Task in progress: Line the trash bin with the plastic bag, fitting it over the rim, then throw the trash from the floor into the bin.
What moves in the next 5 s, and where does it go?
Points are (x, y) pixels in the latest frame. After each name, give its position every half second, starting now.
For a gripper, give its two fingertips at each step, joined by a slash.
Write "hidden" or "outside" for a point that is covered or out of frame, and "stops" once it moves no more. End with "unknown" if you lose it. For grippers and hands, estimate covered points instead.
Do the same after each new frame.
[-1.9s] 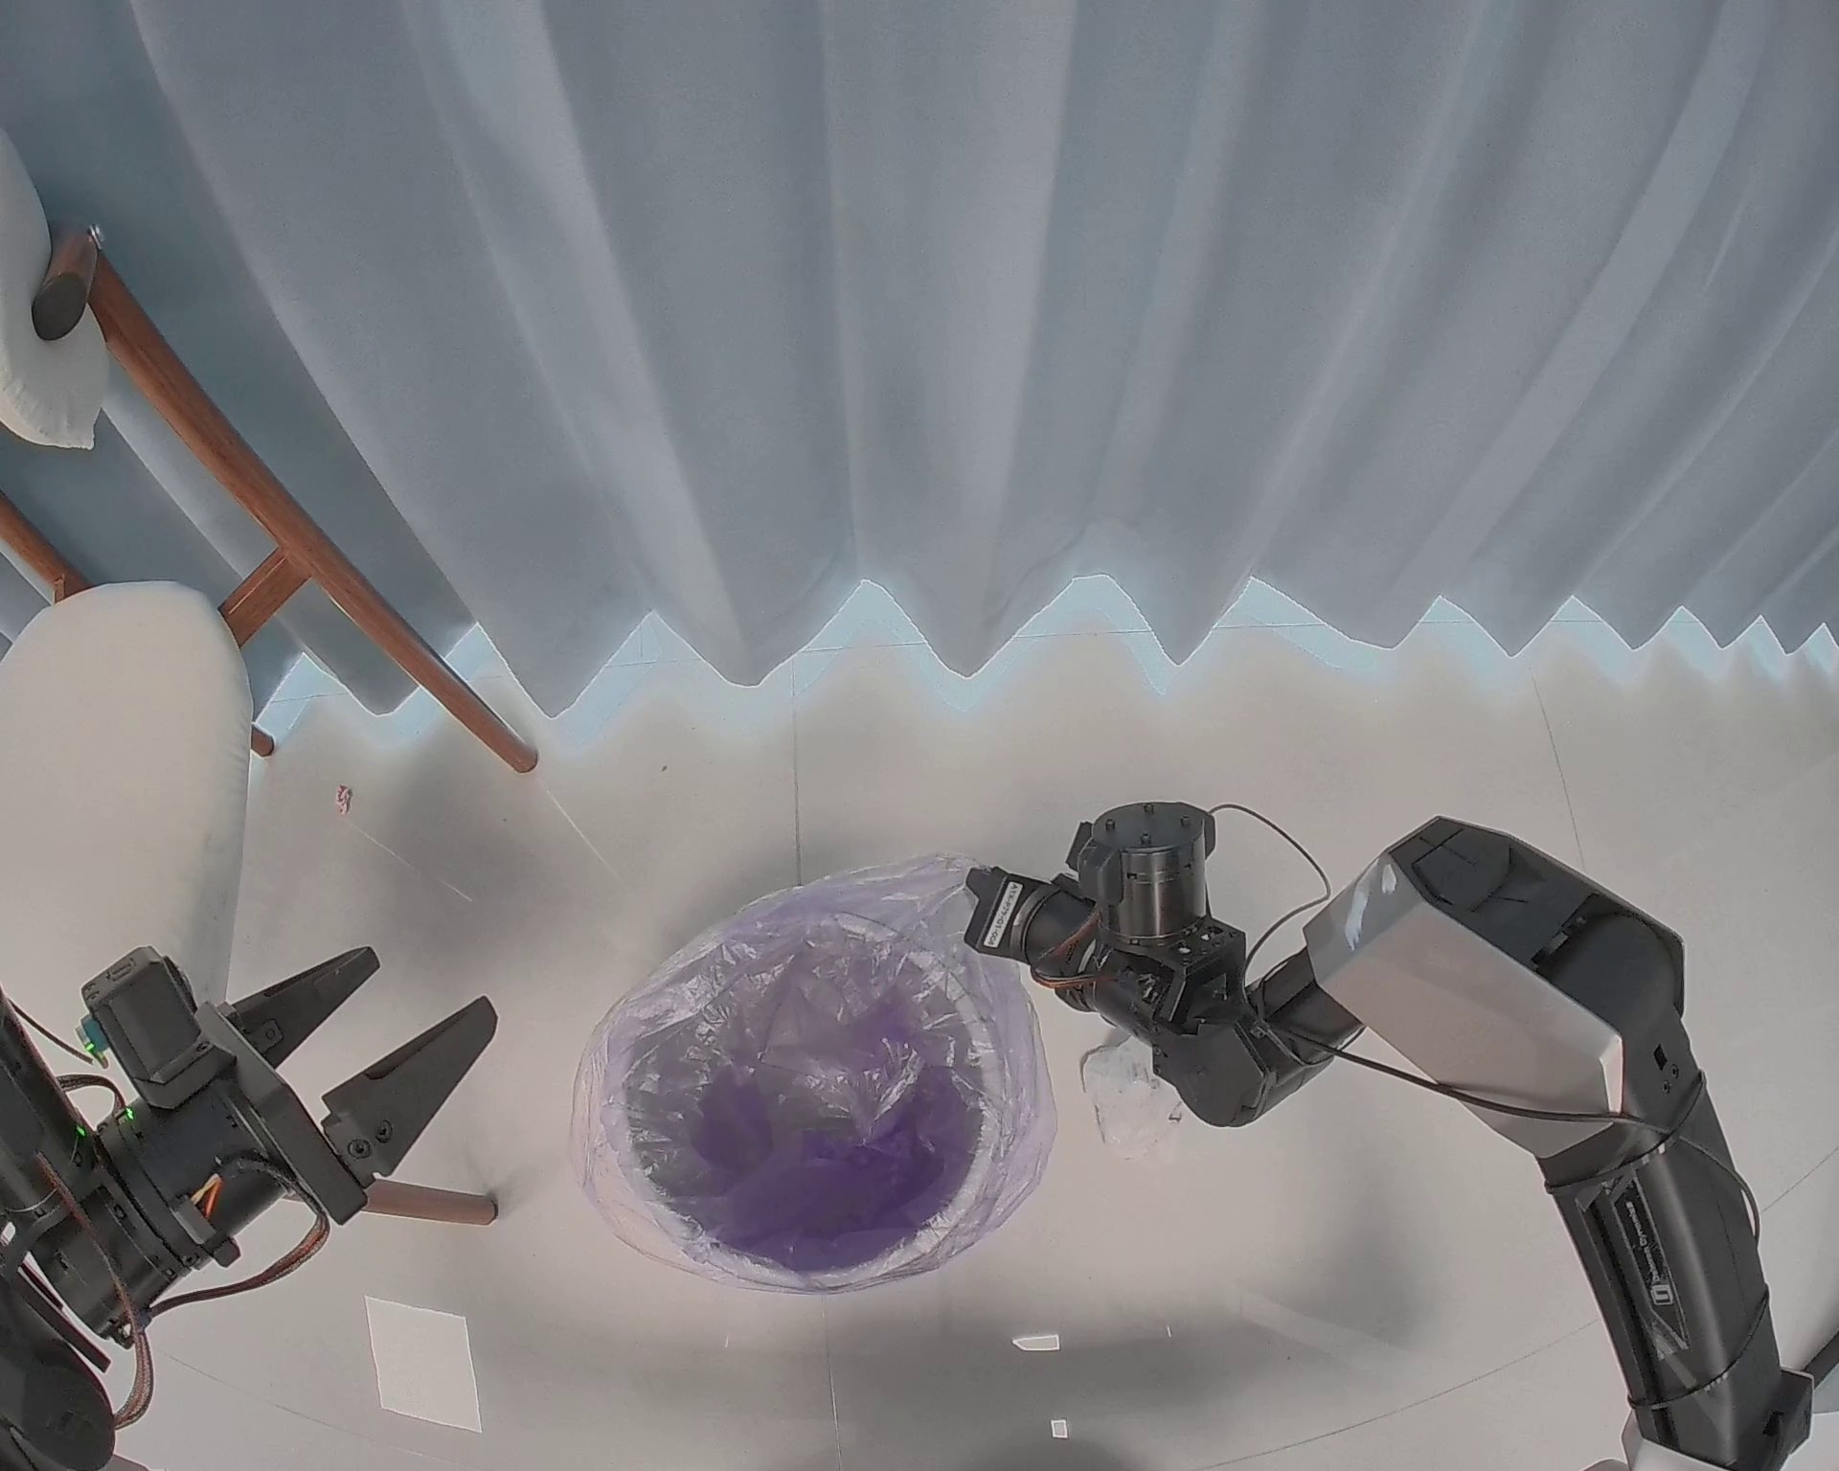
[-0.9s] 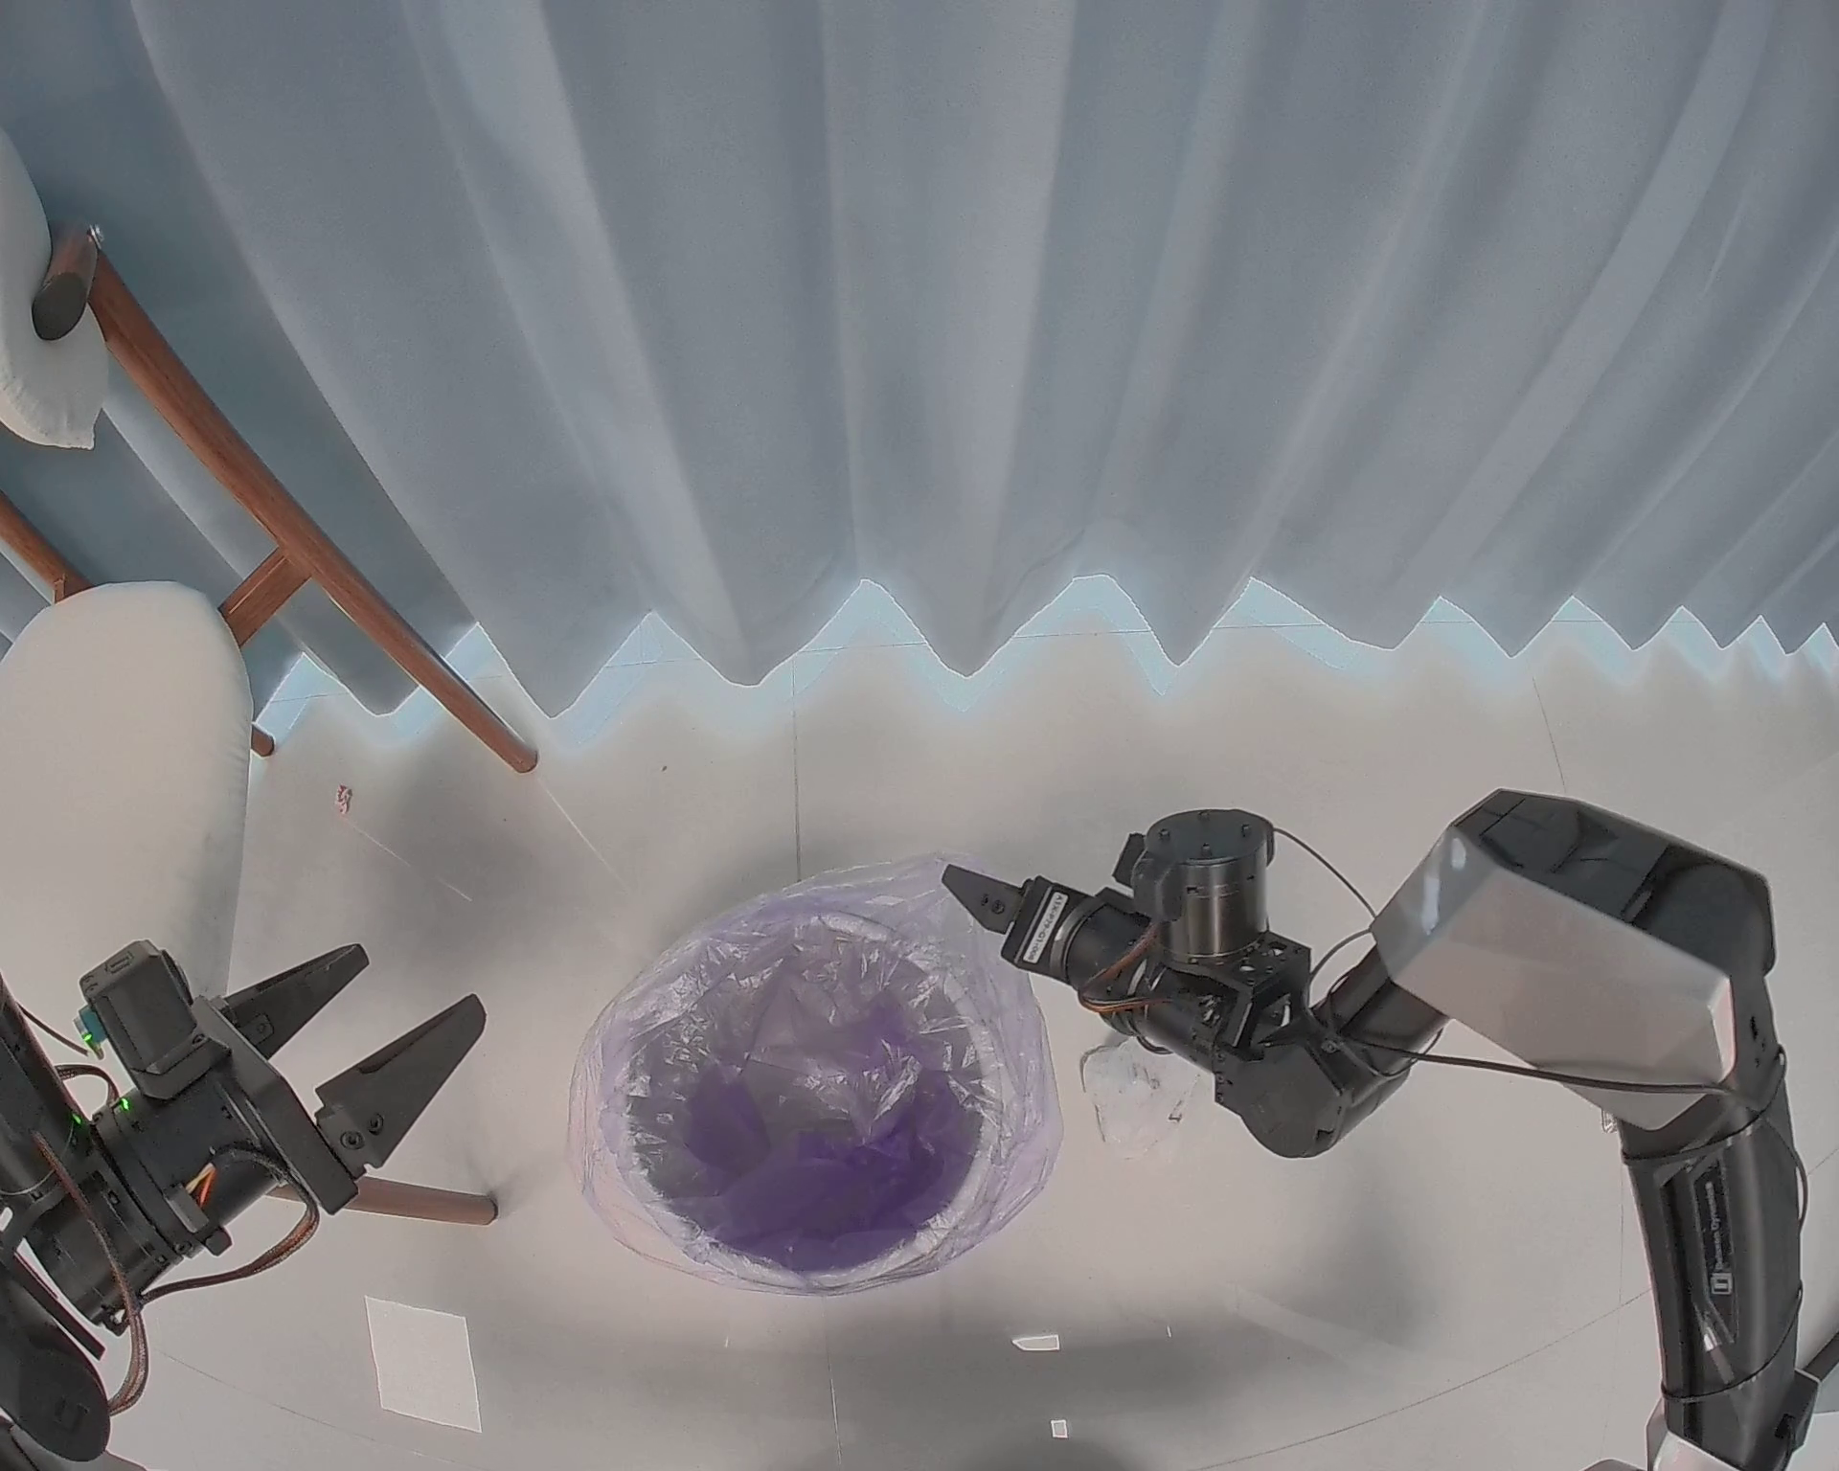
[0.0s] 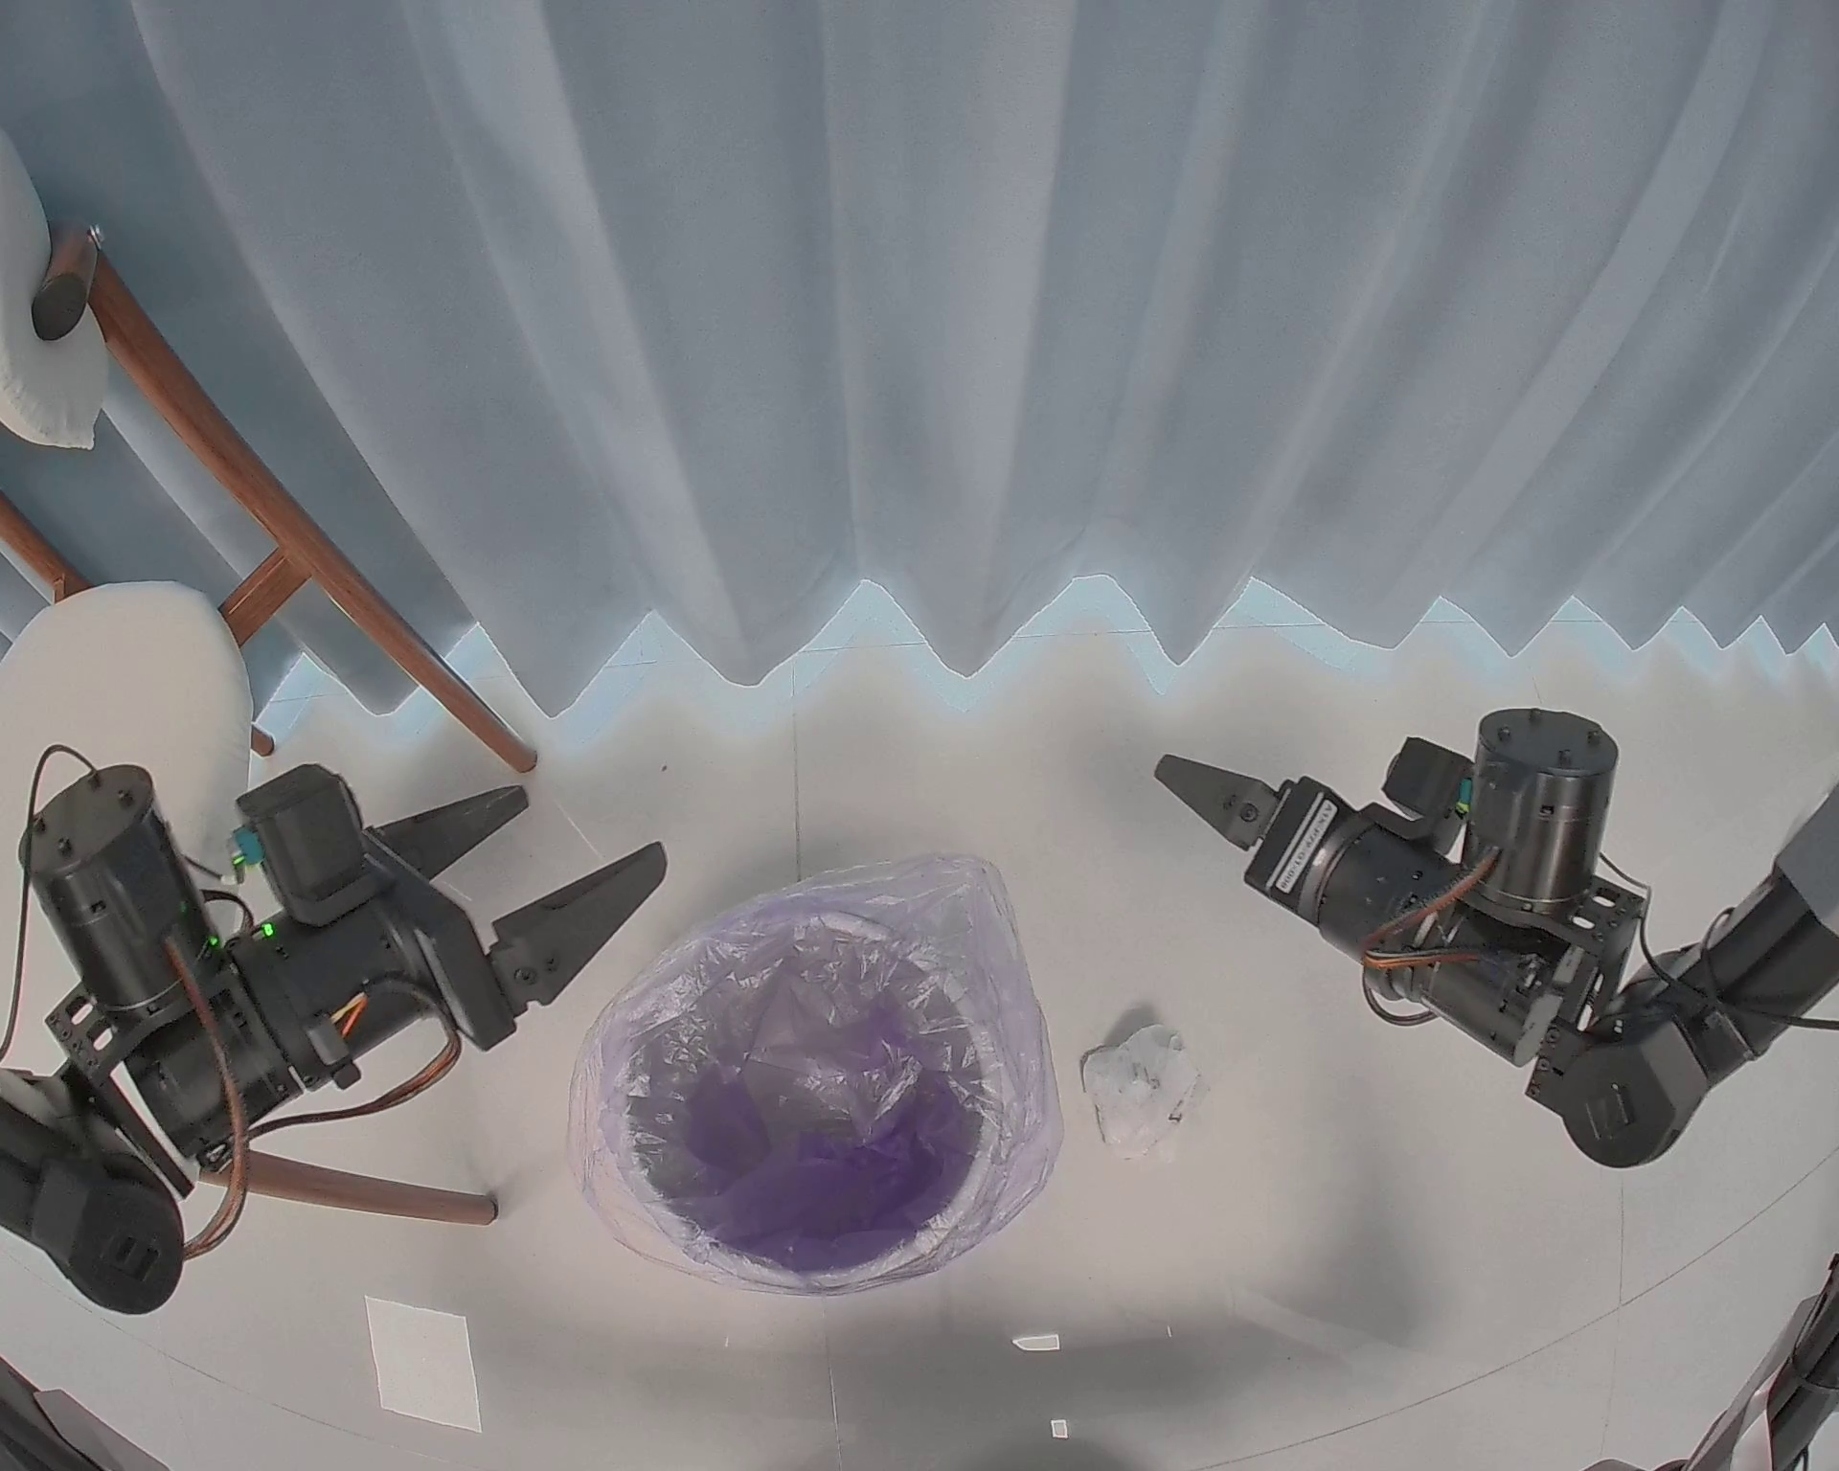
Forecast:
robot's left gripper: (521, 788)/(652, 847) (607, 737)/(739, 796) (637, 795)/(749, 867) (636, 882)/(736, 949) (663, 933)/(703, 958) (664, 904)/(669, 906) (638, 884)/(643, 885) (641, 917)/(645, 917) (628, 922)/(632, 921) (618, 935)/(622, 933) (583, 931)/(656, 907)
robot's right gripper: (1165, 781)/(1263, 845) (1267, 815)/(1357, 872) (1265, 820)/(1357, 876) (1243, 860)/(1338, 909) (1237, 867)/(1333, 915) (1236, 871)/(1333, 918) (1235, 886)/(1332, 930) (1237, 902)/(1335, 945) (1231, 922)/(1331, 962) (1224, 935)/(1325, 973) (1234, 942)/(1333, 979)

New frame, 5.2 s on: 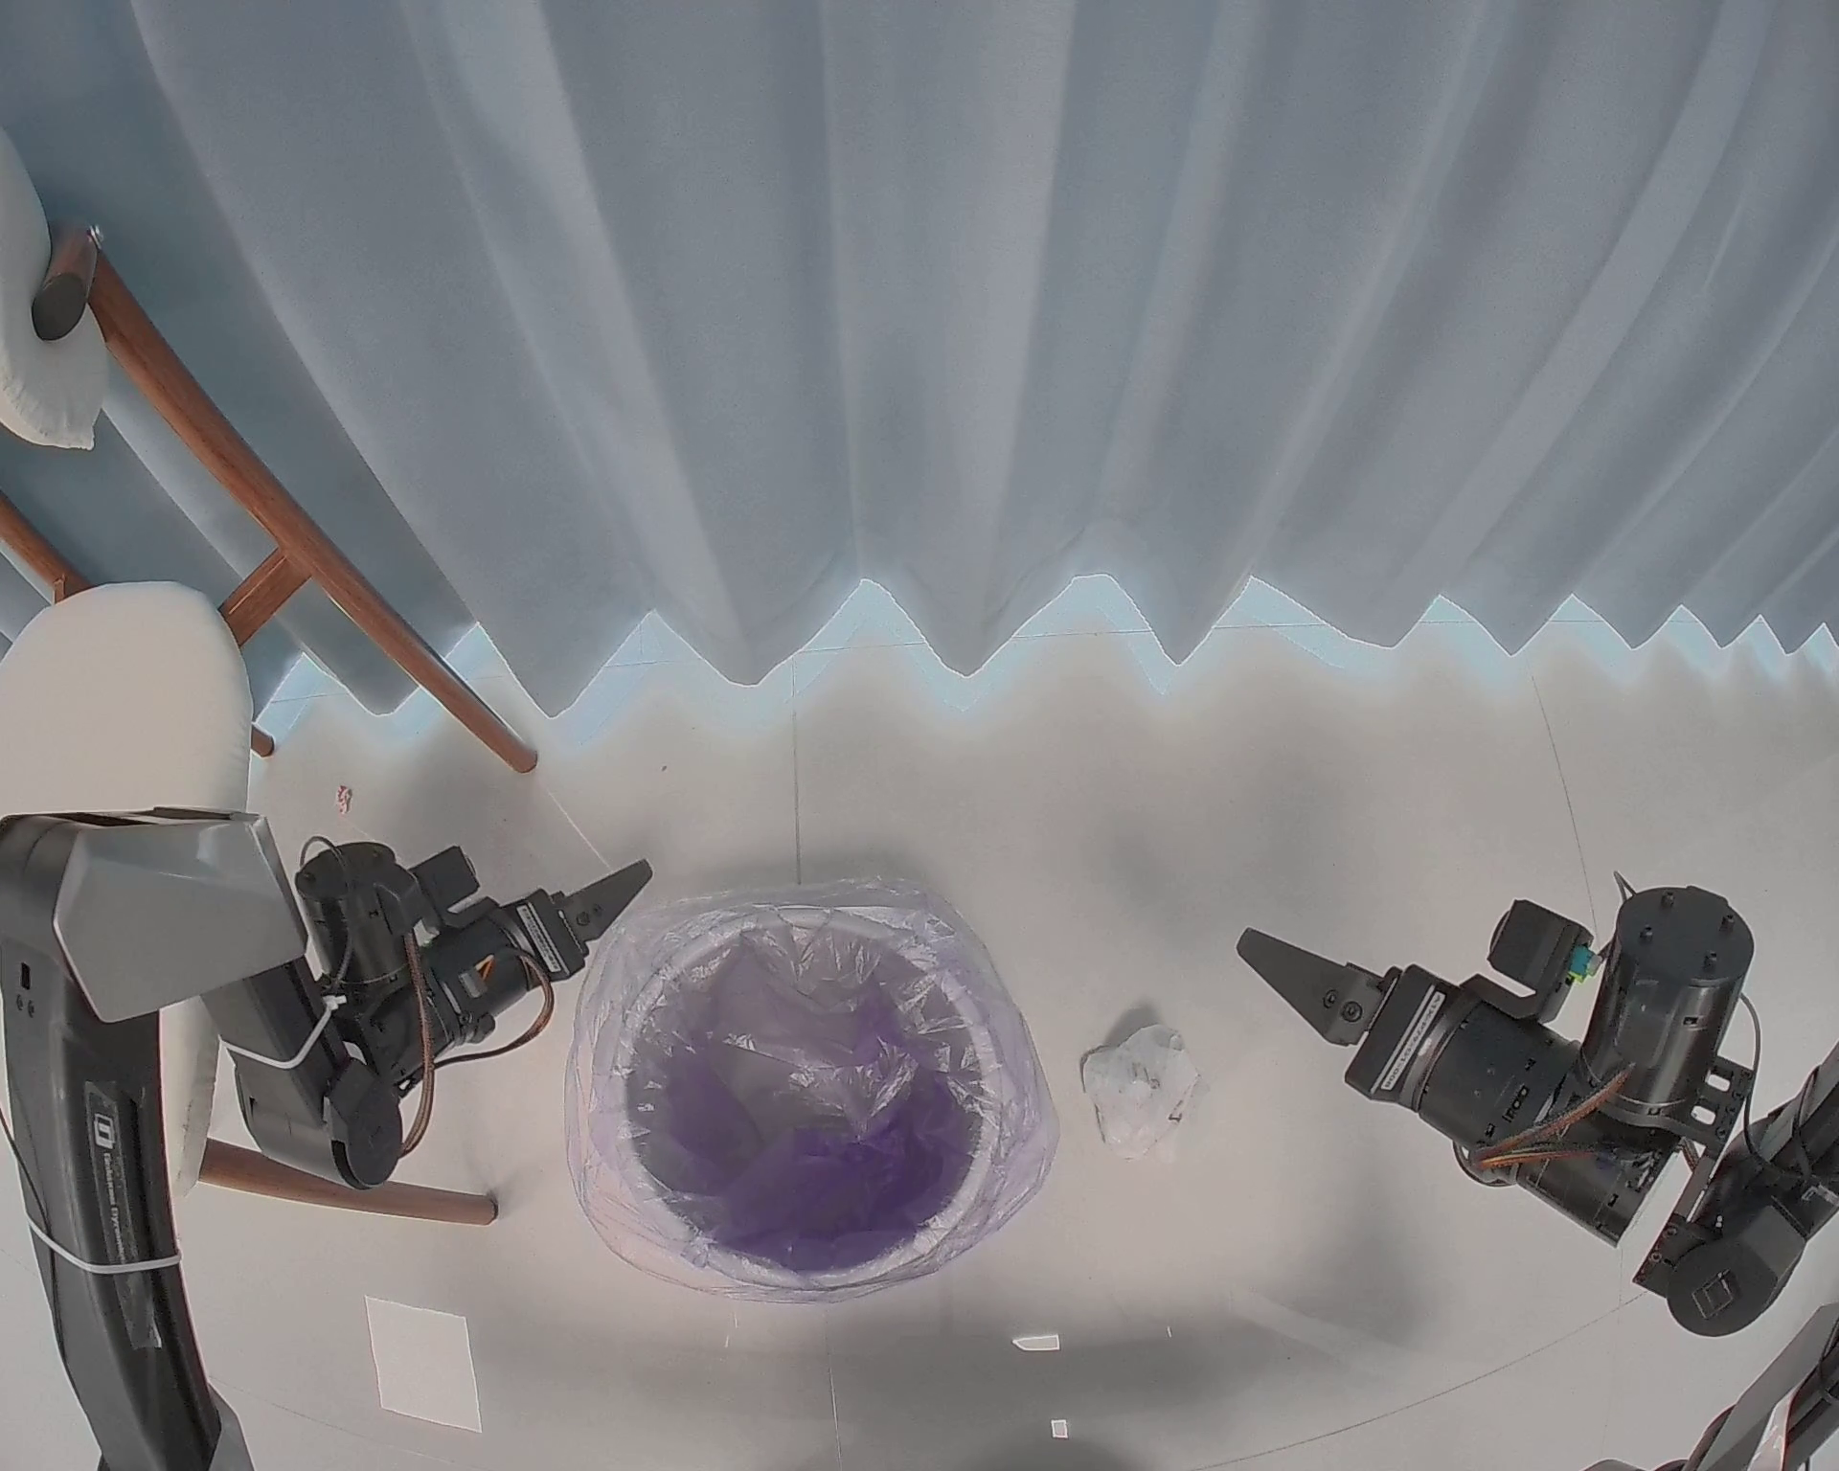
purple plastic bag: (808, 1095) (808, 1095) (808, 1095) (808, 1095) (808, 1095) (808, 1095) (805, 1086) (802, 1078) (805, 1080) (807, 1068) (805, 1009)
crumpled white paper: (1138, 1092) (1138, 1092) (1138, 1092) (1138, 1092) (1138, 1092) (1138, 1092) (1138, 1092) (1138, 1092) hidden (1138, 1081) (1140, 1029)
robot's left gripper: (561, 889)/(641, 862) (498, 795)/(582, 765) (376, 757)/(460, 741) (296, 724)/(393, 748) (273, 816)/(374, 865) (253, 813)/(352, 864) (243, 814)/(342, 861) (229, 822)/(327, 870) (237, 869)/(336, 927) (286, 920)/(381, 986) (335, 960)/(421, 1019)
robot's right gripper: (1245, 956)/(1342, 989) (1260, 978)/(1356, 1007) (1255, 987)/(1353, 1016) (1163, 1008)/(1269, 1039) (1086, 1119)/(1201, 1122) (1028, 1160)/(1143, 1141) (1010, 1145)/(1125, 1133) (1009, 1117)/(1126, 1114) (1033, 1114)/(1153, 1122) (1078, 1094)/(1205, 1115) (1168, 1109)/(1286, 1142)

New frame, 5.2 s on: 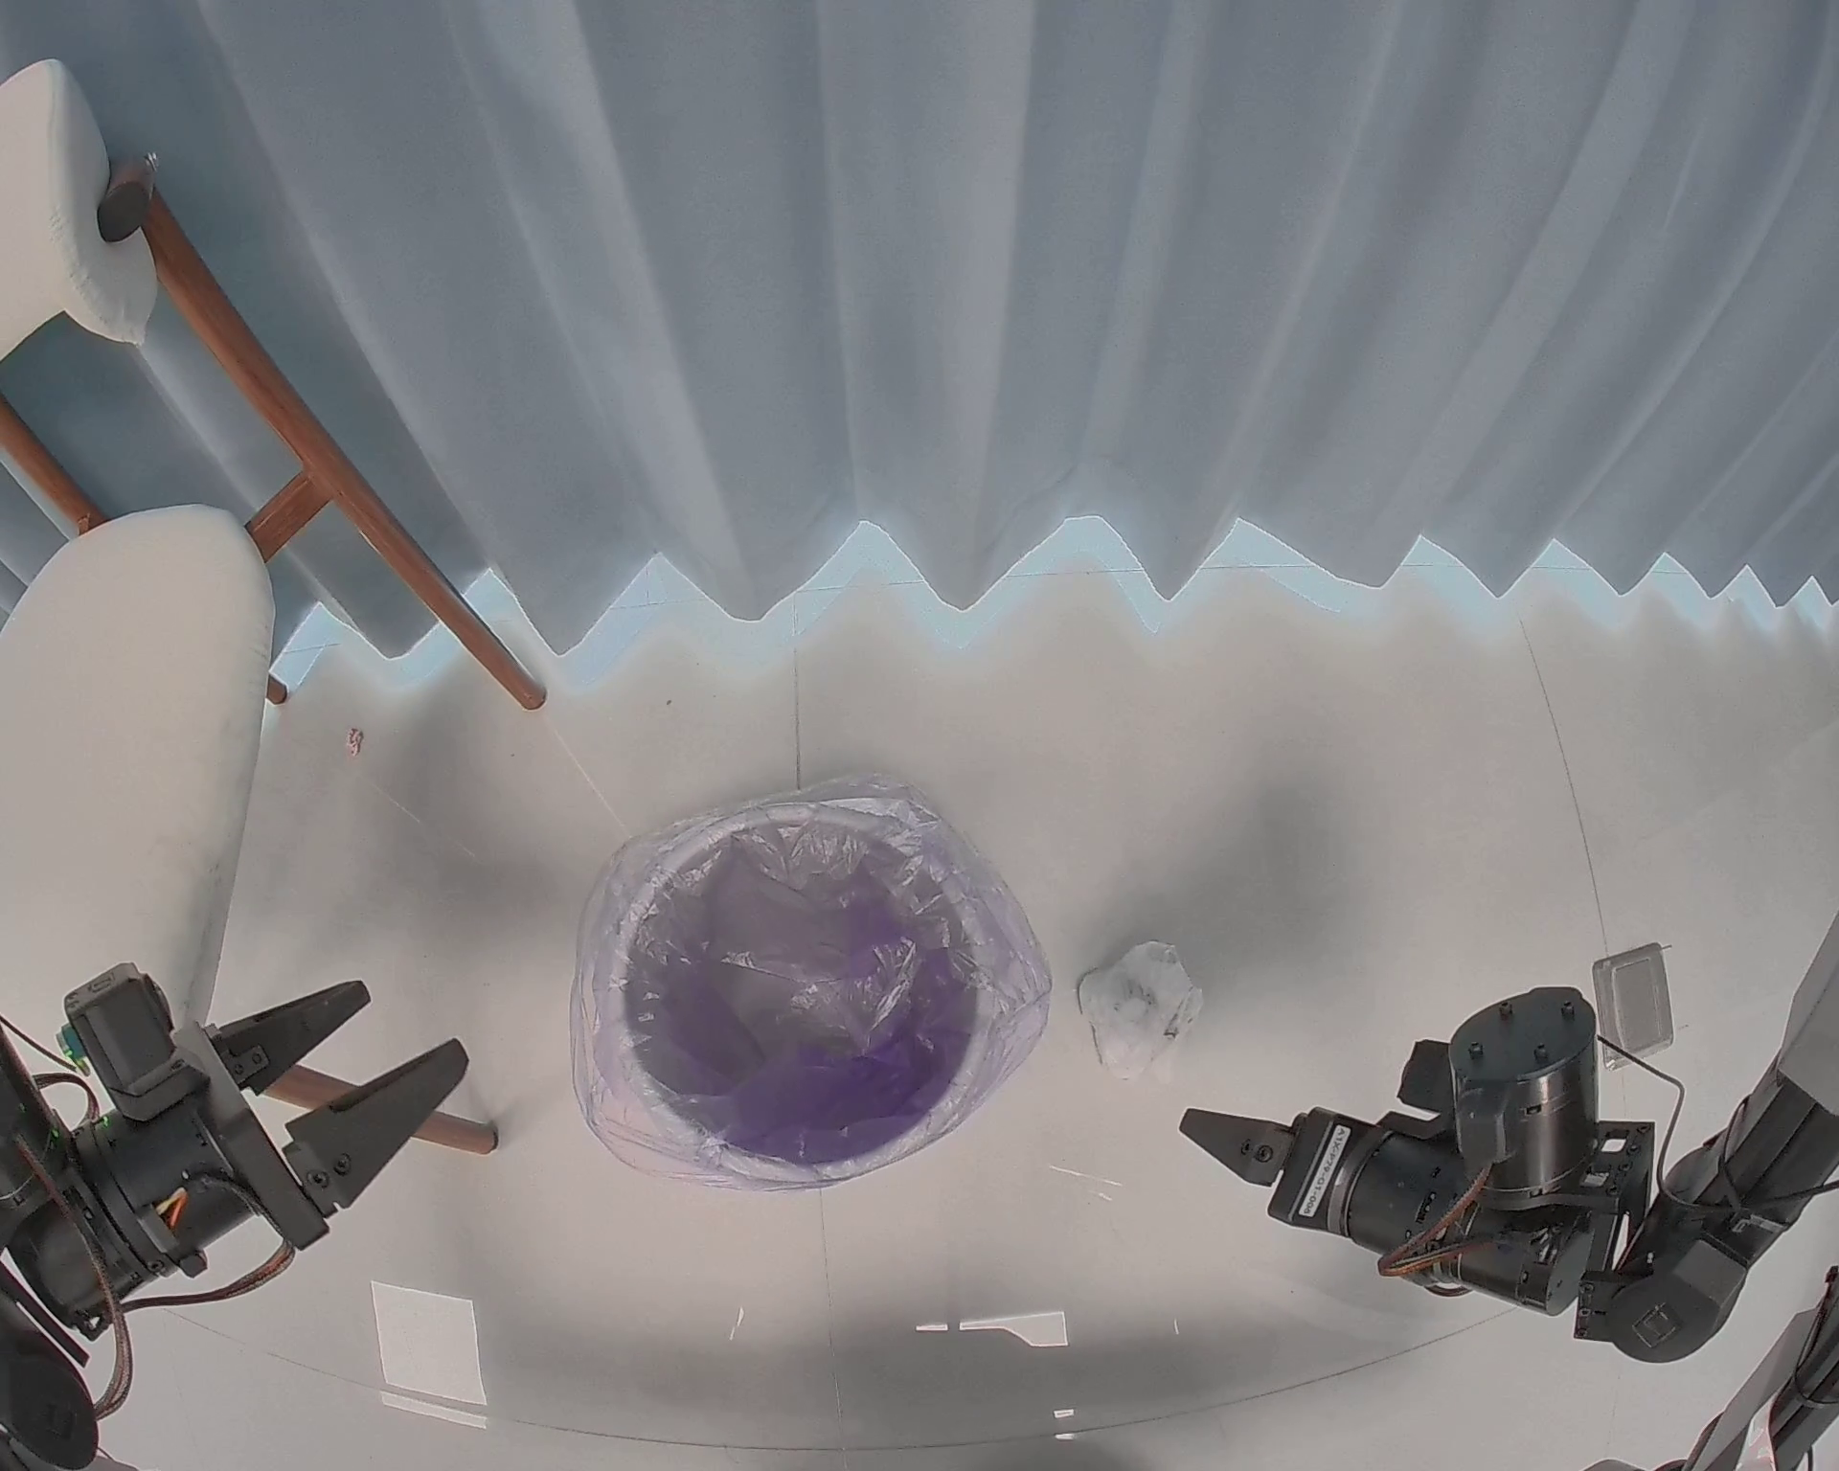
robot's left gripper: (359, 986)/(450, 1050) (517, 1084)/(623, 1171) (585, 1179)/(700, 1243) (602, 1164)/(719, 1216) (575, 1207)/(698, 1242) (567, 1197)/(685, 1185) (575, 1167)/(679, 1120) (583, 1167)/(694, 1135) (572, 1165)/(692, 1166) stops
robot's right gripper: (1189, 1131)/(1303, 1161) (1205, 1175)/(1319, 1204) (1211, 1195)/(1322, 1232) (1209, 1182)/(1311, 1220) (1194, 1215)/(1301, 1247) (1192, 1222)/(1299, 1253) stops

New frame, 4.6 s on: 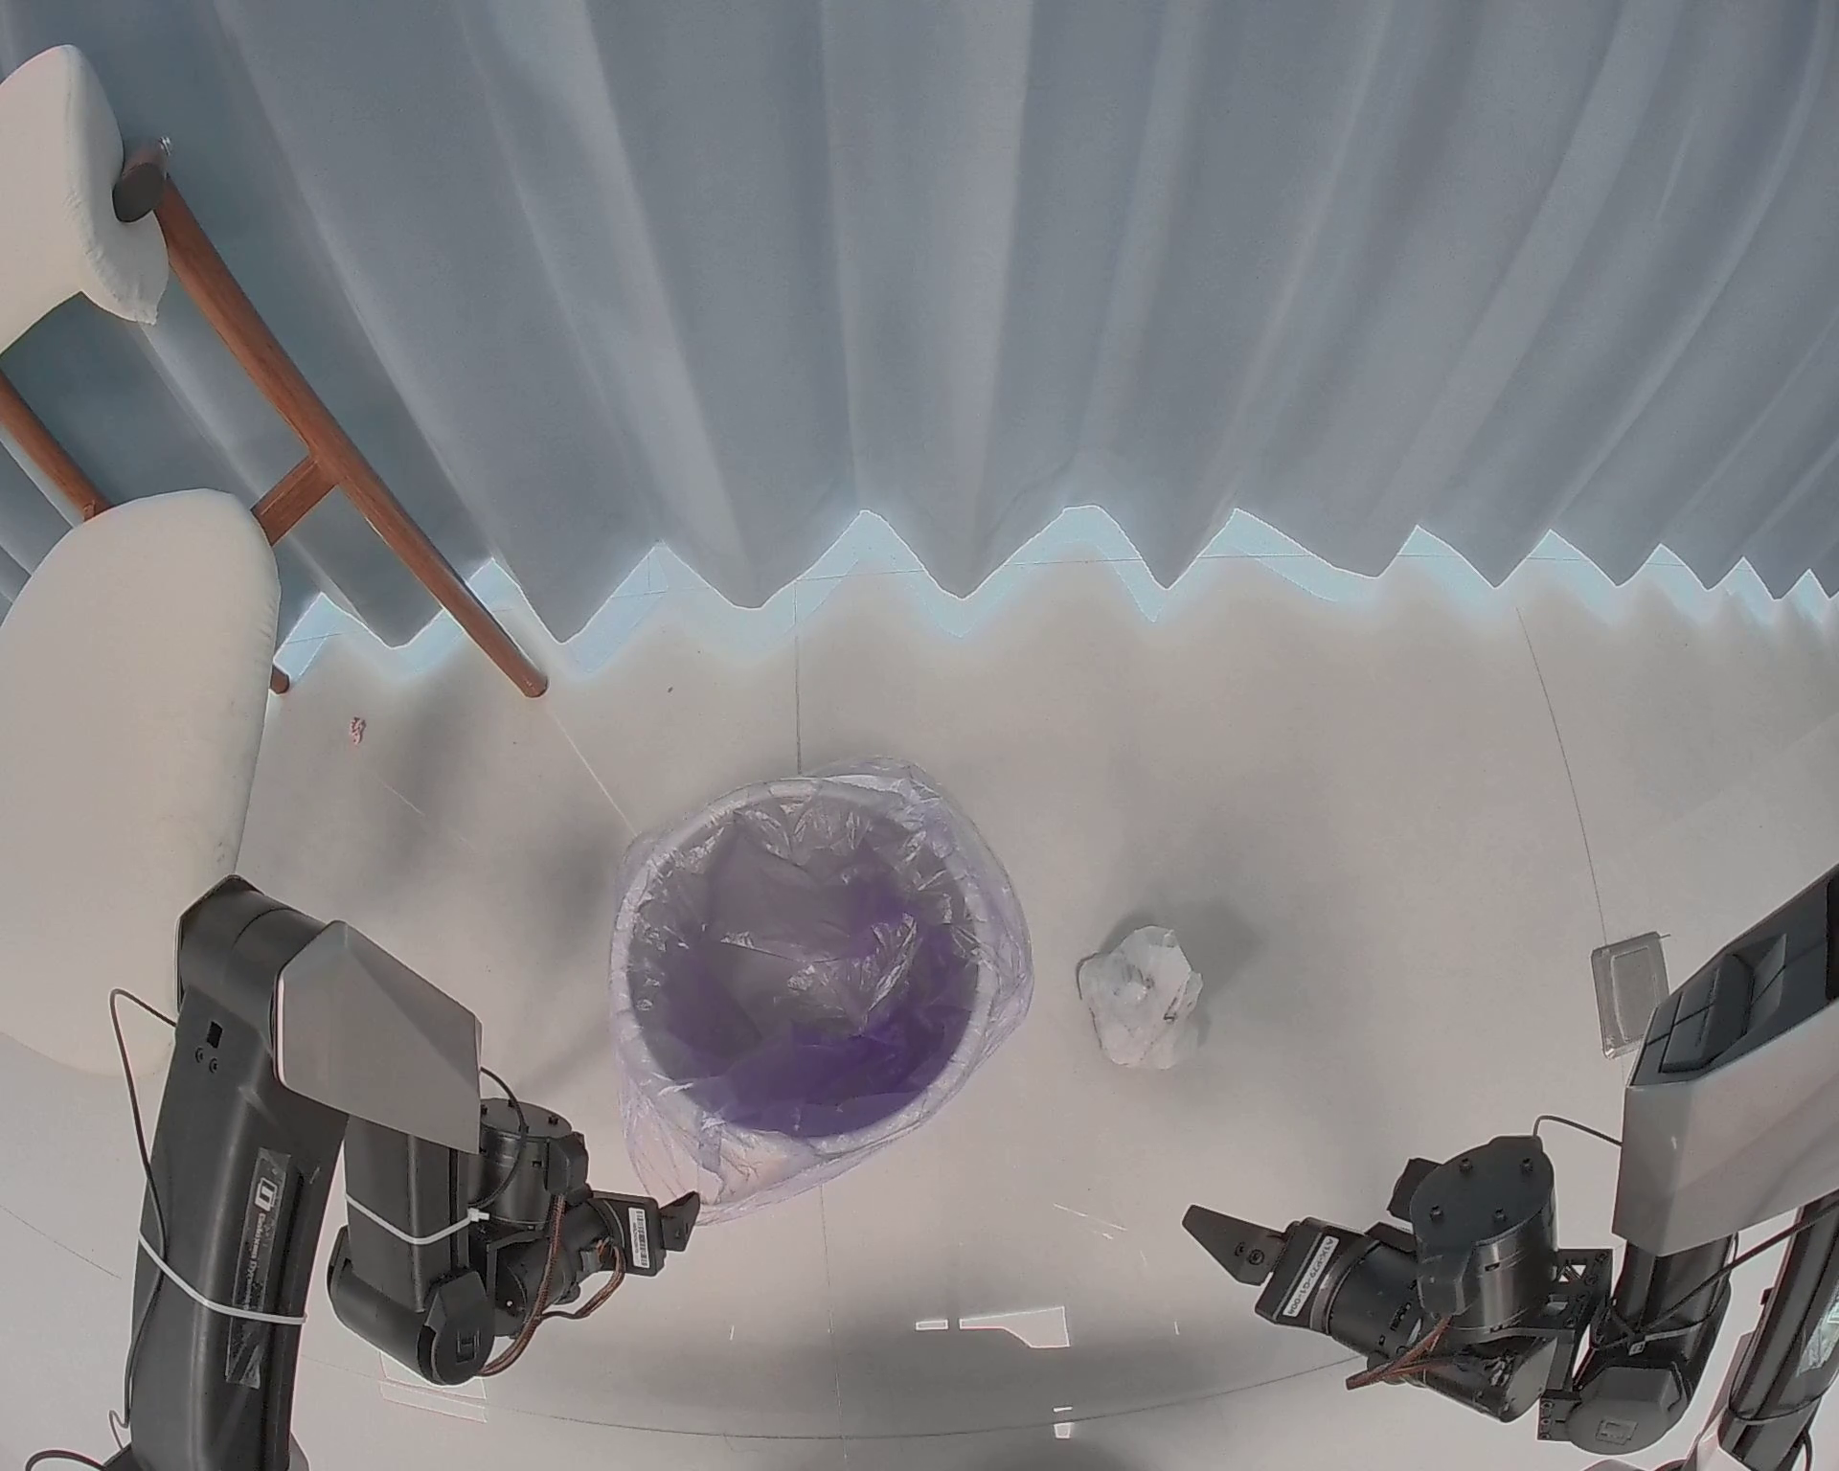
crumpled white paper: (1141, 997) (1141, 997) (1141, 997) (1141, 997) (1141, 997) (1141, 997) (1141, 997) (1141, 997) (1141, 997) (1136, 995) (1188, 957)
robot's left gripper: (569, 1180)/(689, 1195) (577, 1159)/(697, 1172) (556, 1115)/(682, 1129) (494, 988)/(632, 998) (382, 844)/(517, 856) (330, 734)/(457, 751) (288, 716)/(409, 737) (222, 698)/(336, 717) (184, 687)/(296, 694) (151, 687)/(261, 685) (137, 724)/(245, 729)
robot's right gripper: (1193, 1229)/(1302, 1256) (1195, 1232)/(1305, 1259) (1197, 1228)/(1307, 1256) (1198, 1217)/(1308, 1245) (1223, 1169)/(1330, 1196) (1256, 1119)/(1358, 1143) (1265, 1055)/(1371, 1075) (1184, 987)/(1292, 975) (1121, 969)/(1223, 954) (1144, 982)/(1167, 979) (1200, 953)/(1210, 953)

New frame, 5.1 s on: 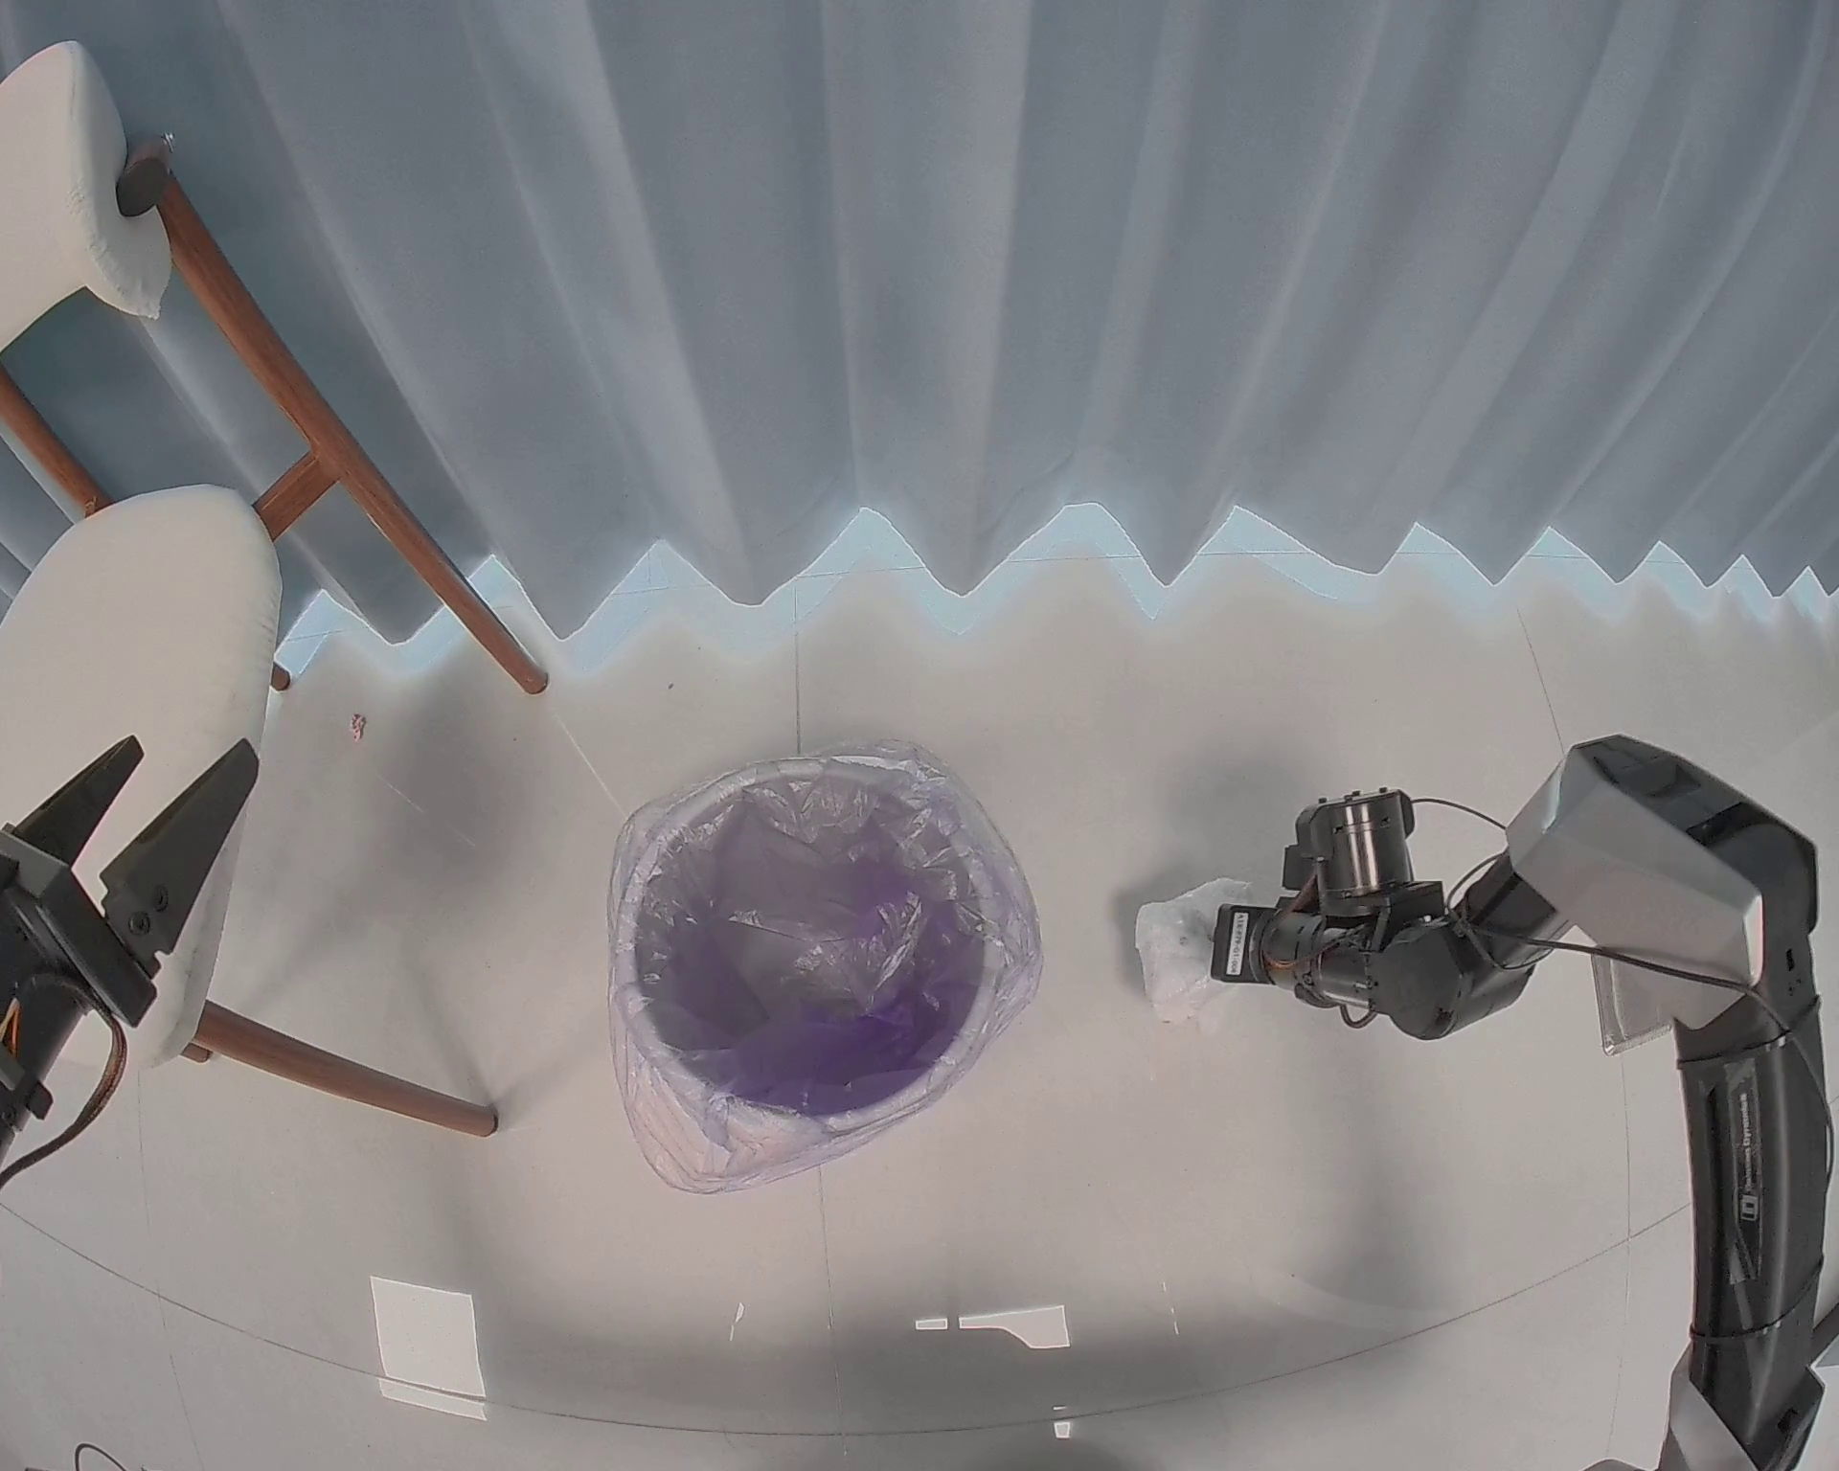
crumpled white paper: (1201, 948) (1296, 885) (1166, 895) (1035, 905) (919, 915) (861, 923) (834, 941) (842, 972) (859, 988) stops
robot's left gripper: (128, 743)/(234, 753) (96, 873)/(201, 901) (140, 1127)/(255, 1189) (136, 1247)/(265, 1337) (119, 1255)/(255, 1338) stops
robot's right gripper: (1219, 941)/(1228, 942) (1323, 871)/(1332, 872) (1291, 820)/(1301, 819) (1081, 853)/(1094, 850) (952, 903)/(965, 899) (878, 902)/(891, 898) (861, 934)/(873, 929) (814, 942)/(921, 900) (862, 788)/(1013, 748) (1313, 648)/(1437, 648) (1644, 713)/(1732, 717)

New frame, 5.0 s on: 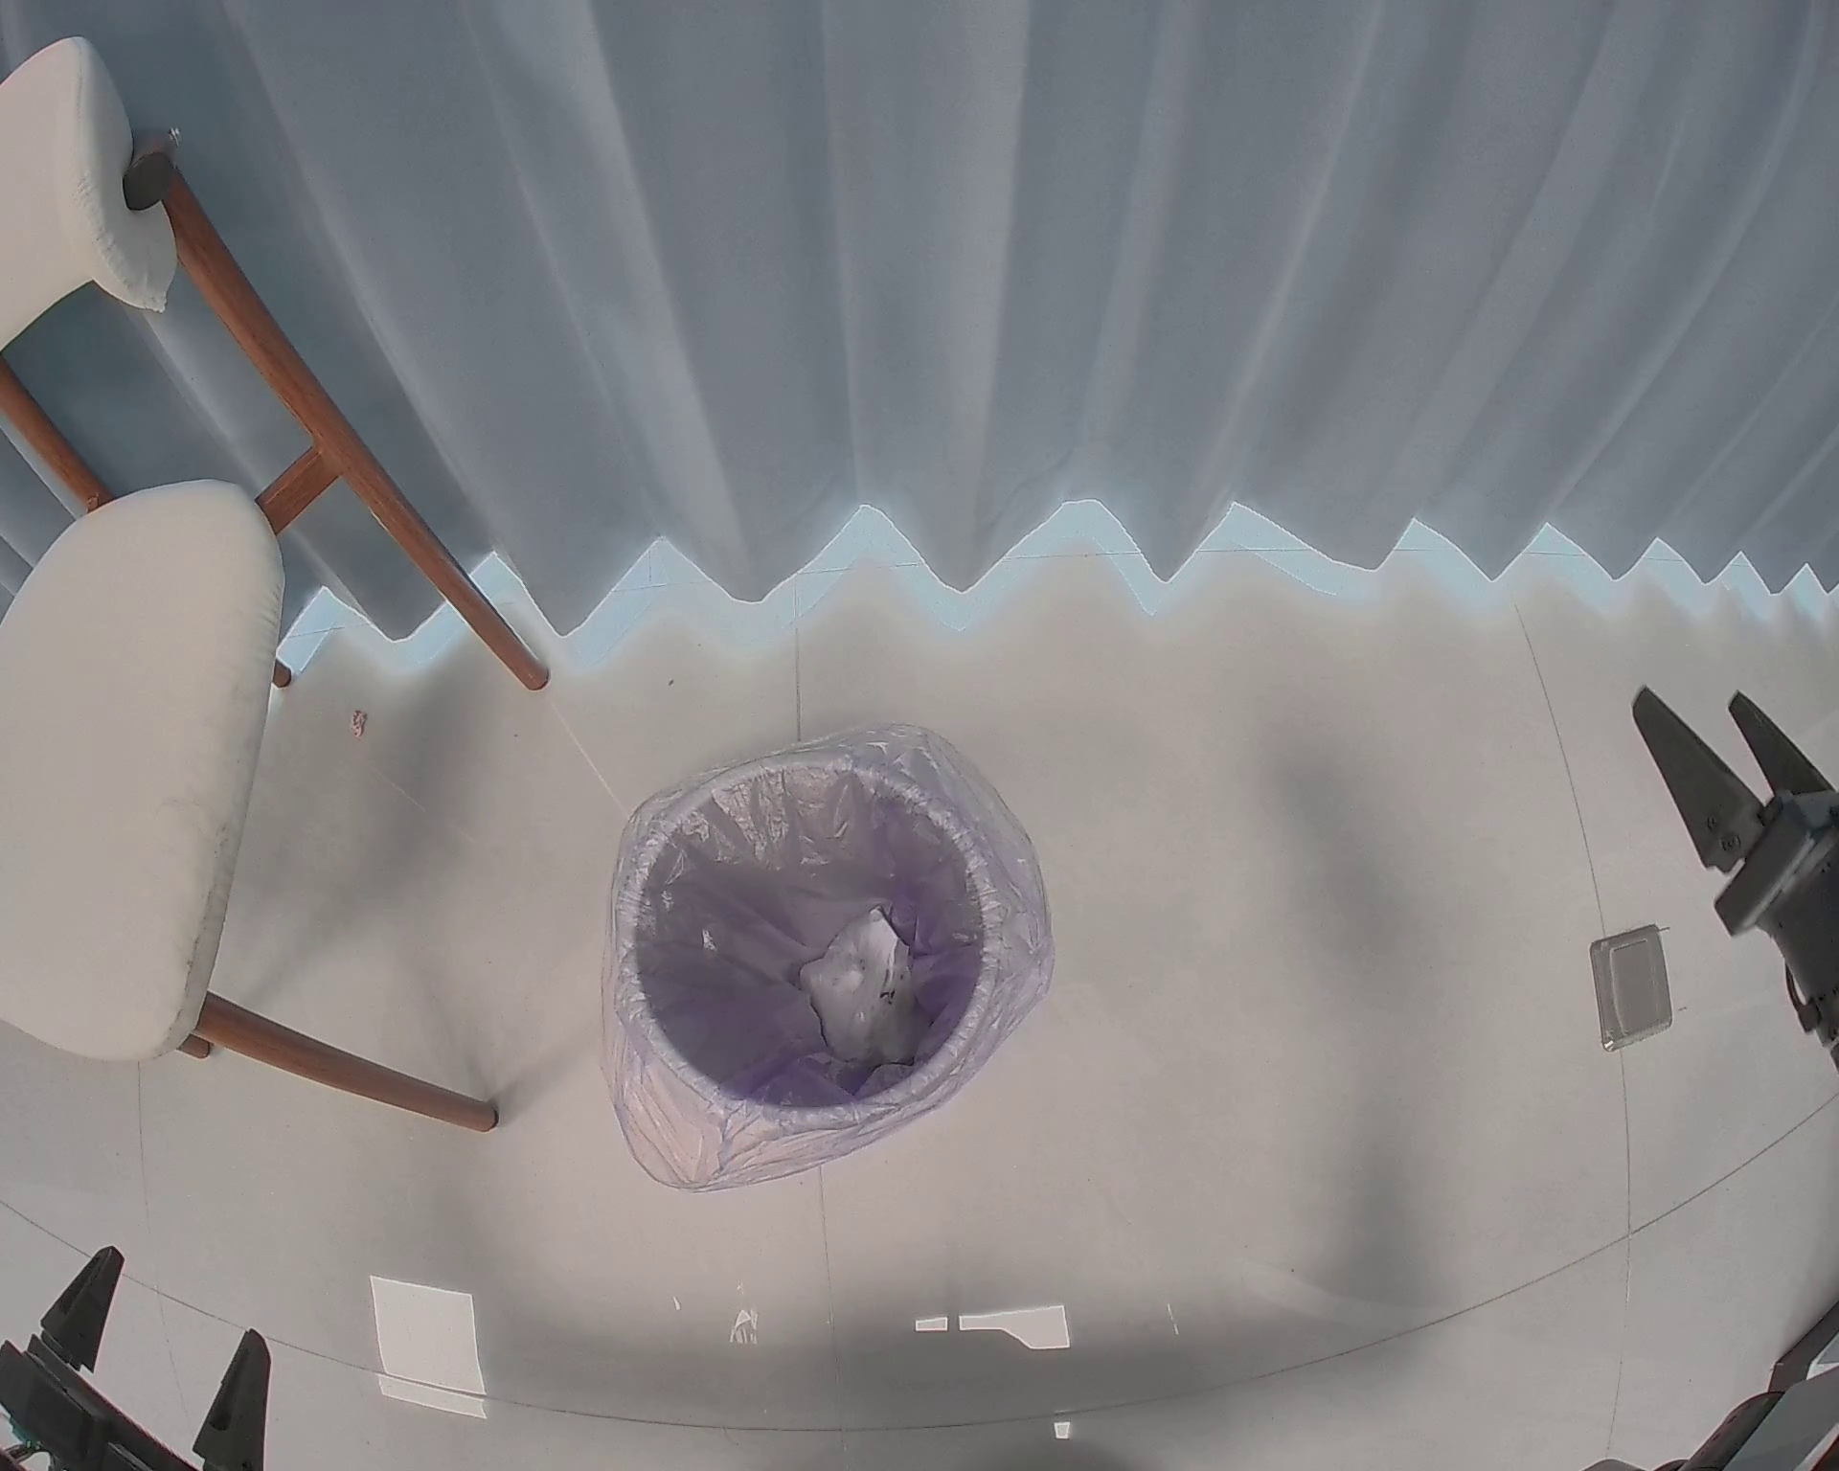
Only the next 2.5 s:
robot's right gripper: (1644, 713)/(1732, 717) (1742, 1070)/(1823, 1008) (1718, 1232)/(1814, 1150) (1710, 1248)/(1803, 1162) stops

